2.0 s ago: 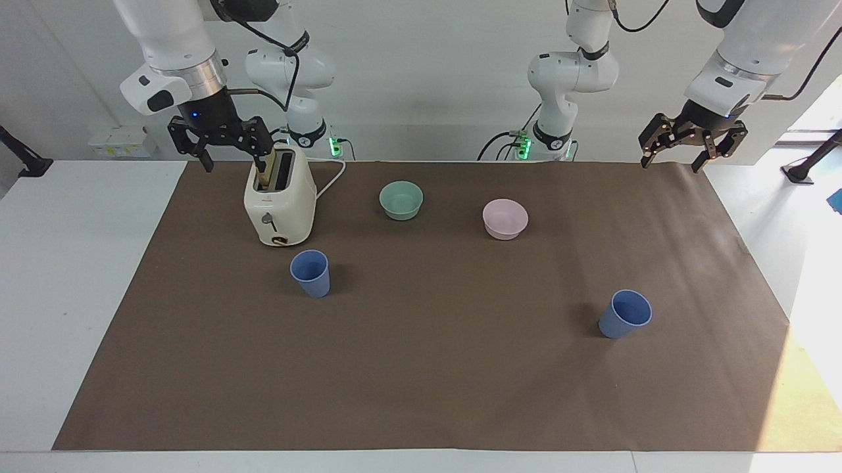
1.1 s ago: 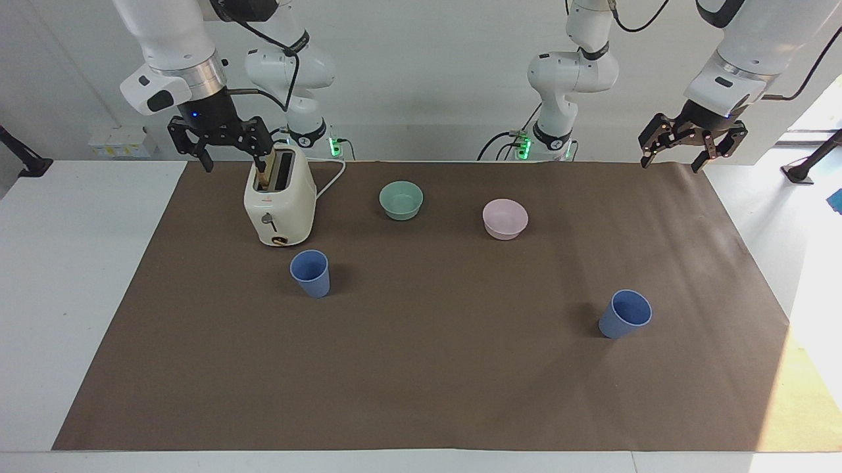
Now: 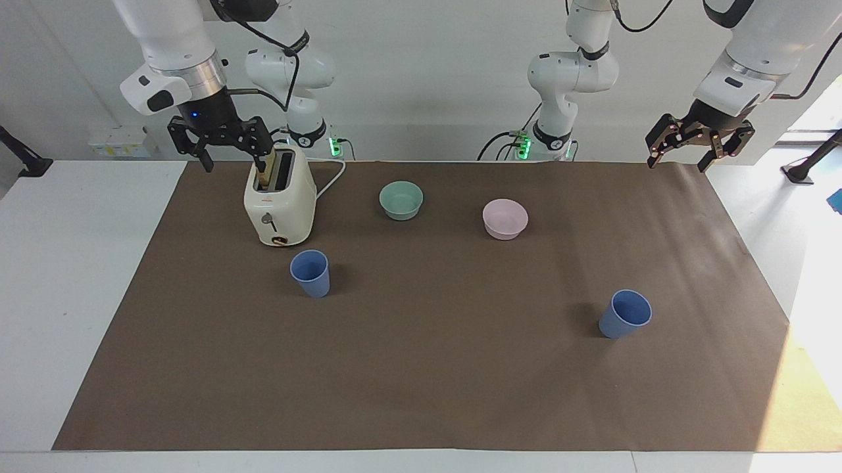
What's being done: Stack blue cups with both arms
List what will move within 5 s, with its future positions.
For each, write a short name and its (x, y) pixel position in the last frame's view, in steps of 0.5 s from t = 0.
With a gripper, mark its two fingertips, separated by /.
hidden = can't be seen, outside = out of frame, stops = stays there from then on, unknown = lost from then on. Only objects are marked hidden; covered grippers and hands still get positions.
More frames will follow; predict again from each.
blue cup: (625, 314) (625, 314) (625, 314) (625, 314) (625, 314) (625, 314) (625, 314) (625, 314) (623, 313) (614, 304) (524, 285)
robot's left gripper: (654, 165)/(701, 168) (654, 165)/(701, 168) (654, 165)/(701, 168) (654, 165)/(701, 168) (654, 168)/(702, 171) (654, 220)/(702, 223) (660, 274)/(705, 277) (640, 299)/(675, 302) (632, 308)/(659, 311) (633, 307)/(635, 307) (538, 287)/(540, 287)

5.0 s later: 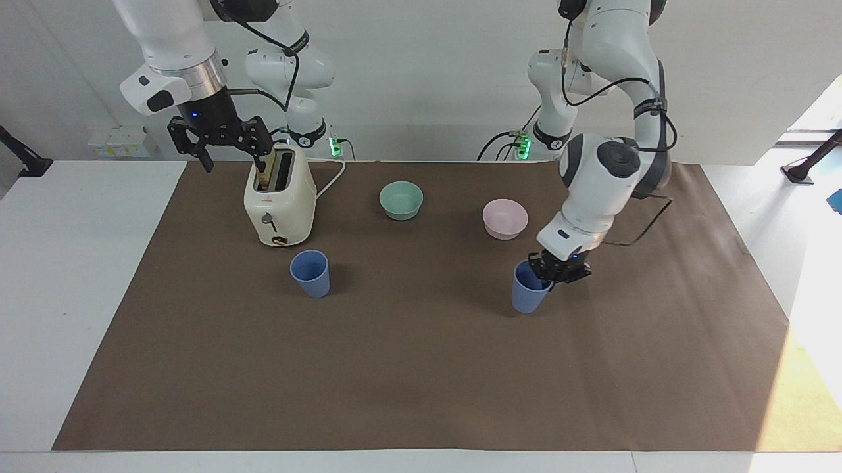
blue cup: (530, 286) (466, 267) (451, 262) stops
blue cup: (311, 273) (311, 273) (311, 273) (311, 273) (311, 273) (311, 273) (312, 273) (323, 269) (373, 249) (429, 230) (458, 227)
robot's left gripper: (548, 289)/(549, 290) (473, 266)/(475, 266) (454, 260)/(475, 262) (482, 242)/(520, 244) (578, 210)/(621, 215) (653, 179)/(700, 183) (655, 183)/(704, 188) (640, 184)/(686, 190) (640, 182)/(686, 188) stops
robot's right gripper: (212, 169)/(261, 170) (204, 169)/(253, 170) (208, 171)/(256, 172) (240, 238)/(282, 237) (259, 263)/(298, 262) (266, 267)/(303, 266) (293, 270)/(303, 270) (305, 272)/(306, 272) (346, 242)/(348, 242) (422, 217)/(424, 217) (440, 223)/(442, 223)

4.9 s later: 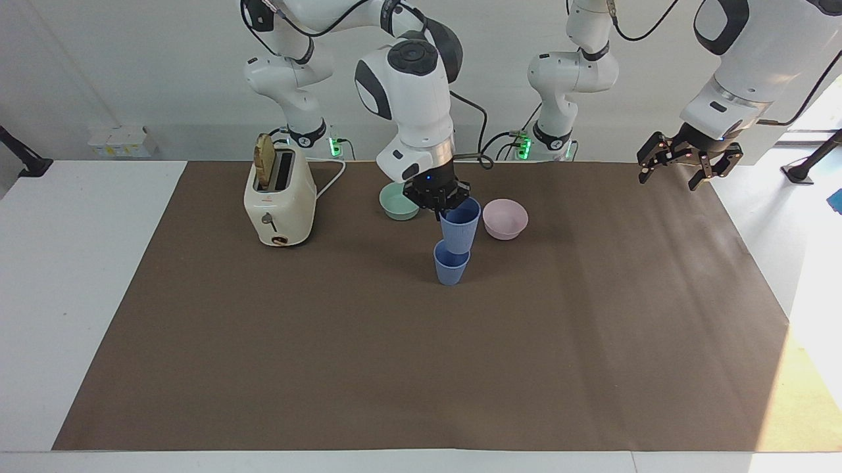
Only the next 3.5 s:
blue cup: (459, 225) (456, 235) (454, 239) (453, 253) stops
robot's right gripper: (440, 219)/(442, 219) (437, 230)/(439, 230) (435, 233)/(437, 233) (426, 235)/(448, 237) (401, 228)/(441, 232) (345, 186)/(390, 192) (267, 162)/(316, 163) (228, 175)/(276, 173)

